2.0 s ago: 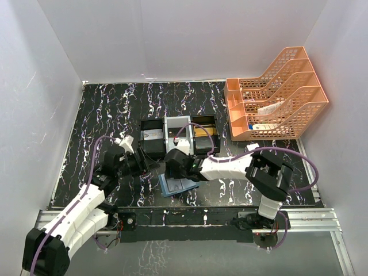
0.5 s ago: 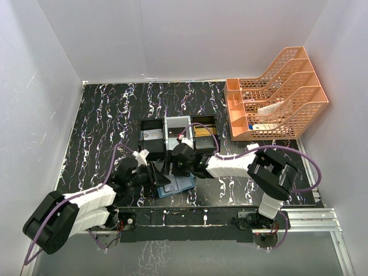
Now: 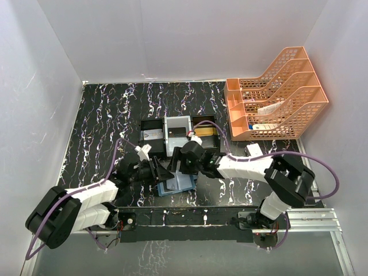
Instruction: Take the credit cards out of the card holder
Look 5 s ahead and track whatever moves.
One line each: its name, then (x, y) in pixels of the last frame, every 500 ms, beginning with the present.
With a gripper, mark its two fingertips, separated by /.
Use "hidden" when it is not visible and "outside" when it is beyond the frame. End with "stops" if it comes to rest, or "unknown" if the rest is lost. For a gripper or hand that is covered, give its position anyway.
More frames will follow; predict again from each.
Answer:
robot's left gripper: (170, 178)/(174, 176) (178, 175)/(184, 172) (172, 169)/(178, 166) (175, 173)/(178, 172) (173, 174)/(176, 173) (179, 176)/(181, 175) (174, 174)/(178, 172) (163, 177)/(167, 176) (166, 179)/(168, 179) (163, 180)/(165, 179) (162, 179)/(165, 179)
robot's right gripper: (168, 169)/(180, 170) (185, 167)/(193, 170) (188, 168)/(190, 169) (183, 173)/(186, 174) (183, 173)/(186, 174) (184, 173)/(187, 175) (185, 173)/(189, 175) (174, 178)/(177, 179) (172, 181)/(174, 181) stops

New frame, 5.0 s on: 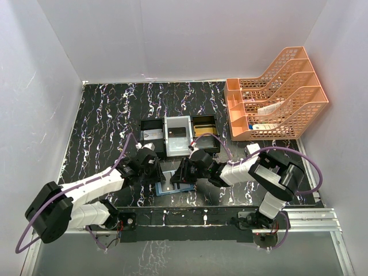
black credit card: (167, 183) (167, 183) (166, 182) (166, 182) (166, 182) (167, 181) (171, 181) (174, 180) stops
robot's left gripper: (162, 180)/(165, 179) (164, 179)/(166, 179) (161, 179)/(164, 178) (160, 180)/(164, 179) (162, 179)/(164, 179) (162, 179)/(164, 179) (162, 180)/(164, 179) (164, 168)/(169, 167) (167, 180)/(169, 180) stops
robot's right gripper: (171, 180)/(174, 180) (171, 179)/(173, 180) (170, 179)/(172, 179) (170, 179)/(172, 180) (170, 179)/(172, 179) (173, 180)/(173, 180) (177, 179)/(177, 179) (179, 178)/(179, 178) (181, 178)/(181, 178) (178, 179)/(179, 179) (177, 178)/(178, 179)

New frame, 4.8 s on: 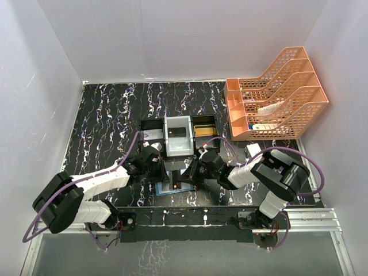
black credit card: (176, 179) (176, 179) (176, 179) (175, 179) (174, 178) (177, 173) (192, 161) (198, 158) (187, 145) hidden hidden
robot's left gripper: (169, 180)/(169, 180) (169, 180)/(169, 180) (169, 180)/(169, 180) (168, 180)/(168, 180) (168, 180)/(168, 180) (166, 180)/(166, 180) (169, 174)/(175, 173) (170, 178)/(175, 178) (158, 170)/(172, 169) (135, 159)/(152, 154) (130, 159)/(148, 155)
robot's right gripper: (178, 179)/(179, 179) (176, 176)/(178, 178) (175, 178)/(177, 179) (175, 178)/(176, 178) (174, 177)/(174, 177) (179, 174)/(179, 174) (195, 158)/(195, 158) (200, 158)/(200, 158) (190, 146)/(190, 146) (178, 132)/(178, 132) (180, 129)/(180, 129)

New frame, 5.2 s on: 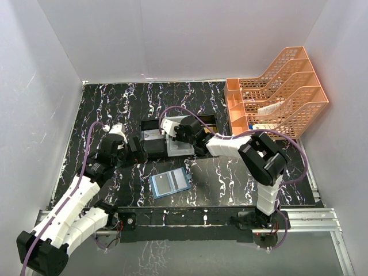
robot's left gripper: (129, 159)/(147, 155) (127, 159)/(146, 155) (129, 160)/(148, 156) (138, 161)/(155, 157) (148, 165)/(161, 160) (156, 169)/(163, 166) (162, 174)/(167, 172) (171, 177)/(174, 176) (169, 178)/(172, 177) (169, 178)/(172, 177) (167, 181)/(171, 179)
robot's right gripper: (179, 129)/(179, 129) (178, 129)/(179, 127) (176, 133)/(178, 127) (172, 127)/(178, 117) (176, 139)/(188, 133) (175, 169)/(179, 168) (182, 174)/(184, 174) (184, 175)/(184, 175) (185, 179)/(186, 179) (179, 178)/(180, 178) (177, 178)/(178, 178)

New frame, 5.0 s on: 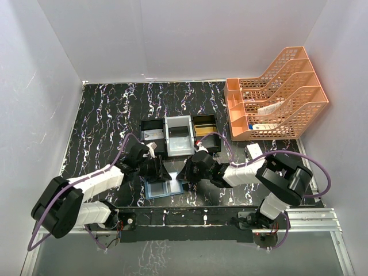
robot's left gripper: (167, 180)/(171, 179) (164, 182)/(169, 180) (163, 182)/(168, 180) (165, 184)/(166, 183) (168, 186)/(168, 186) (167, 187)/(167, 187) (168, 182)/(169, 182) (169, 182)/(169, 182) (166, 181)/(166, 181) stops
robot's right gripper: (177, 178)/(178, 178) (176, 178)/(176, 178) (176, 178)/(176, 178) (176, 178)/(176, 178) (176, 178)/(176, 178) (176, 178)/(176, 178) (178, 178)/(178, 178) (178, 178)/(179, 178) (179, 179)/(179, 179) (181, 181)/(182, 181) (171, 183)/(172, 183)

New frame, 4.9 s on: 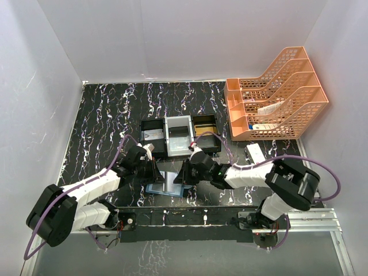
white card with magnetic stripe: (170, 182) (170, 181) (169, 181) (166, 177) (161, 172) (156, 170) (157, 168) (161, 166) (168, 167) (172, 167) (174, 167)
robot's left gripper: (165, 181)/(165, 181) (165, 178)/(165, 178) (169, 179)/(169, 179) (164, 177)/(164, 177) (158, 171)/(158, 171) (154, 169)/(154, 169) (155, 167)/(155, 167) (155, 163)/(155, 163) (166, 168)/(166, 168) (170, 166)/(170, 166) (170, 166)/(170, 166)
robot's right gripper: (174, 182)/(175, 182) (173, 182)/(175, 182) (174, 182)/(175, 182) (179, 180)/(180, 180) (168, 174)/(170, 174) (168, 177)/(171, 177) (170, 171)/(180, 171) (173, 164)/(188, 165) (182, 165)/(192, 166) (178, 169)/(181, 169) (179, 167)/(180, 167)

